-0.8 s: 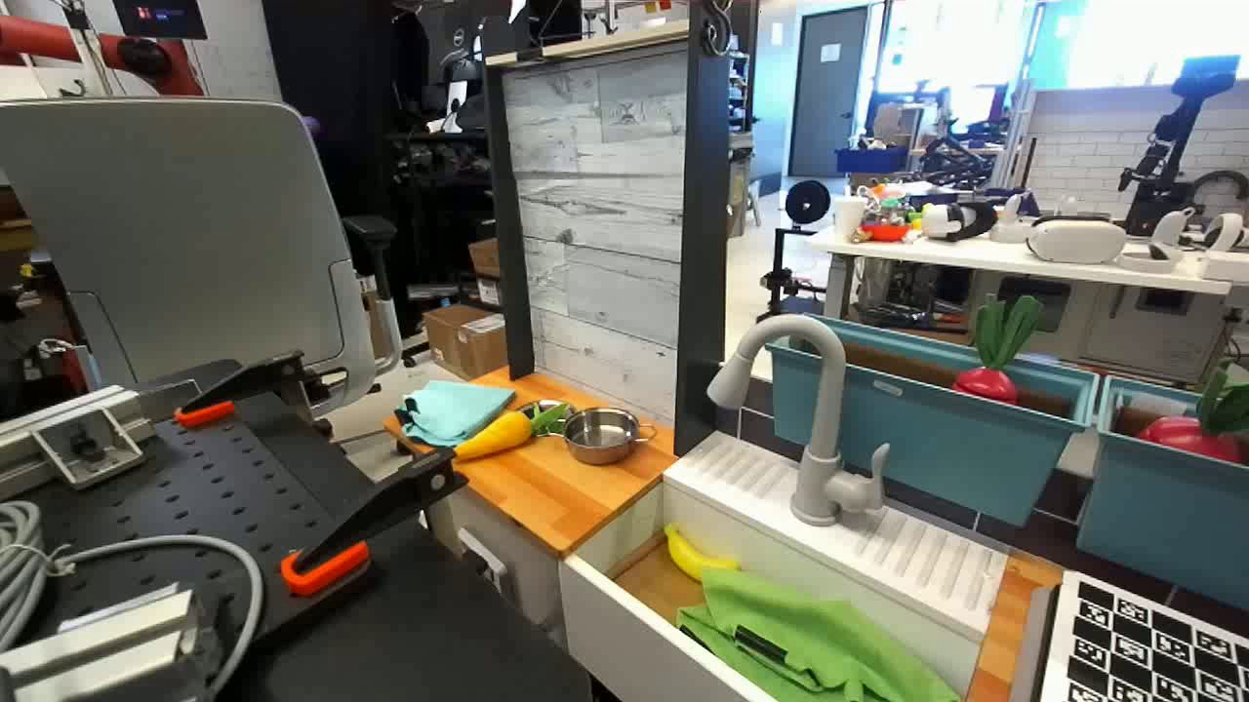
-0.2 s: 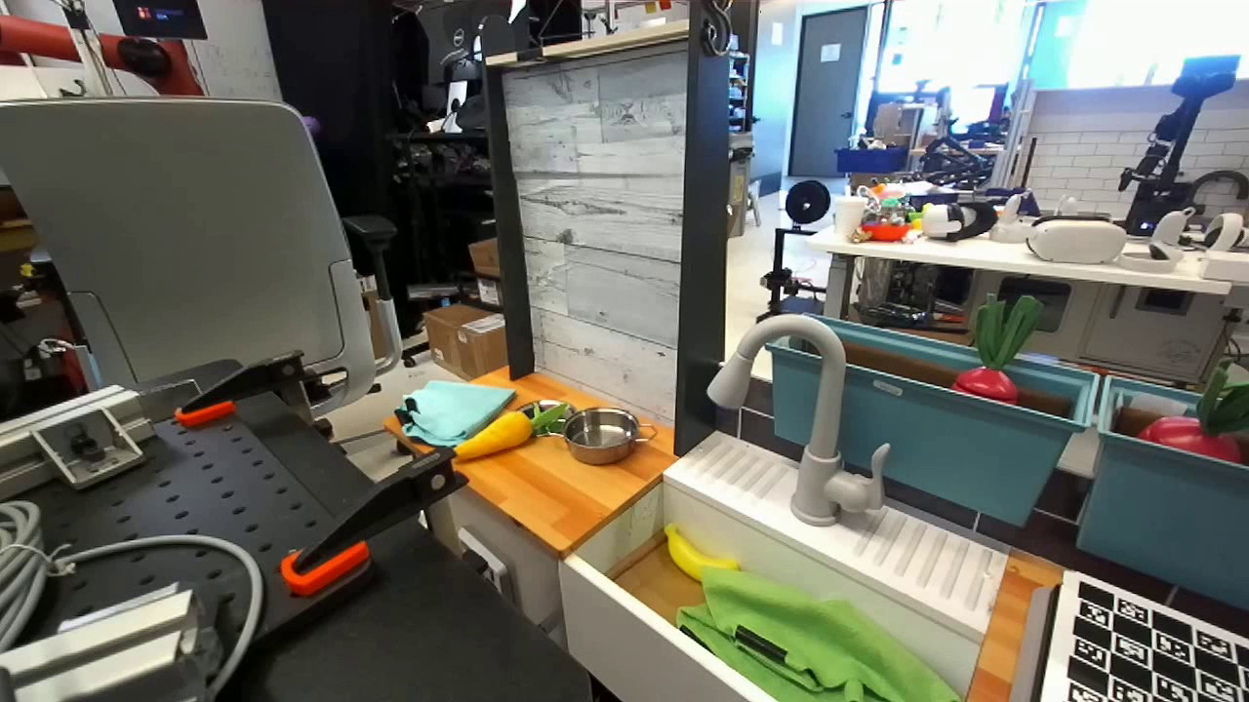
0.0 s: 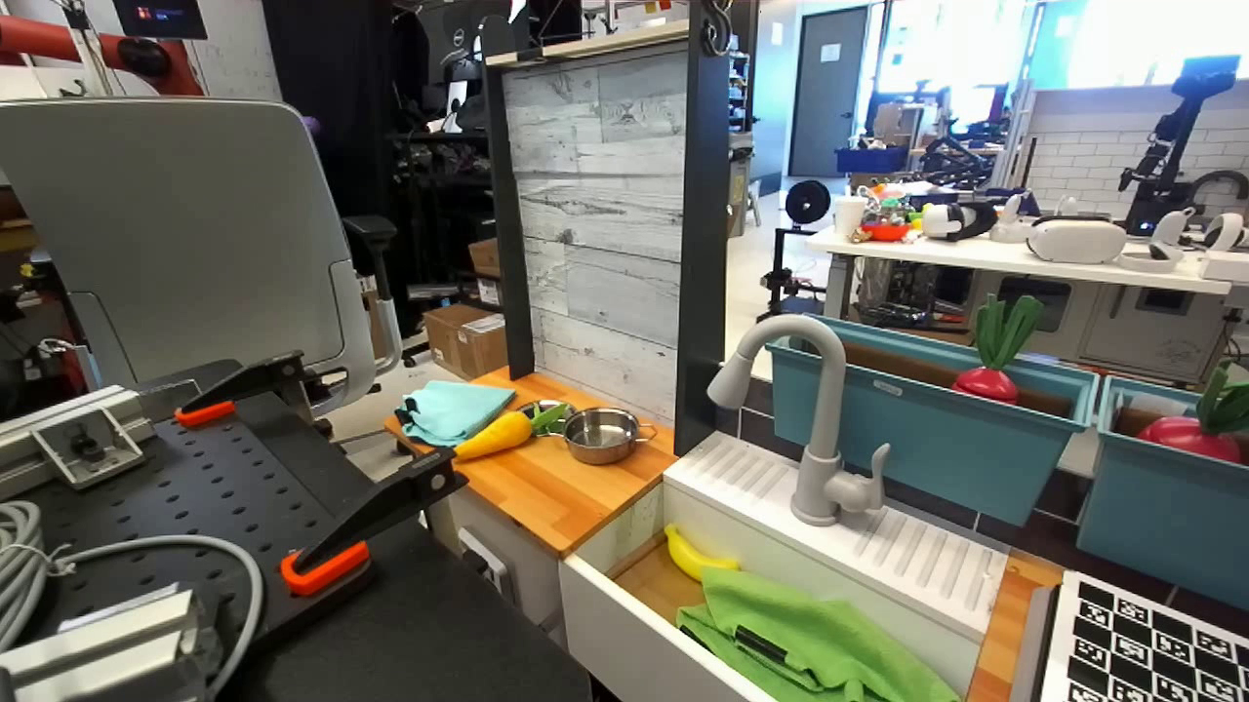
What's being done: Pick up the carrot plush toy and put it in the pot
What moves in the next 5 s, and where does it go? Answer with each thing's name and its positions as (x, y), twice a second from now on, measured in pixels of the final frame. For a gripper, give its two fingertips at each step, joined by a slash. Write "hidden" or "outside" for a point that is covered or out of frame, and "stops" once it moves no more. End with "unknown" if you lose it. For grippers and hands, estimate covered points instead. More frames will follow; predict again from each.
orange carrot plush toy: (507, 431) (507, 431) (507, 431) (507, 431) (507, 431) (507, 431) (507, 431) (508, 430) (509, 429) (509, 427) (528, 413)
gripper: outside outside outside (467, 126)/(433, 146) (473, 274)/(446, 268) (493, 357)/(466, 348) (505, 408)/(477, 398) (513, 426)/(484, 416) (519, 434)/(503, 429) (518, 428)/(514, 427) (533, 412)/(529, 411)

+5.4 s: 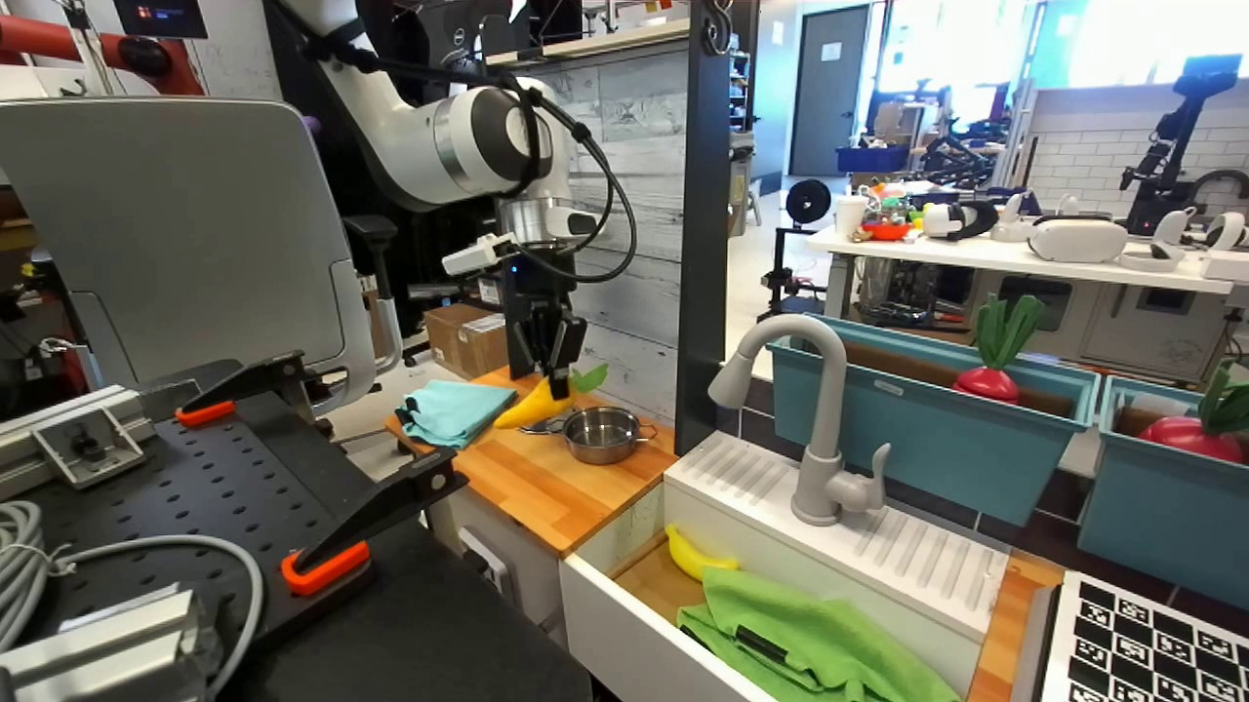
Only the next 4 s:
orange carrot plush toy: (546, 400) (562, 405) (578, 410) (593, 416) (595, 420) stops
gripper: (559, 398)/(556, 397) (589, 396)/(585, 395) (598, 396)/(594, 395) (603, 413)/(600, 412) (608, 420)/(600, 418) (617, 417)/(591, 409) (621, 402)/(587, 391) (599, 372)/(564, 364) (571, 341)/(532, 336)

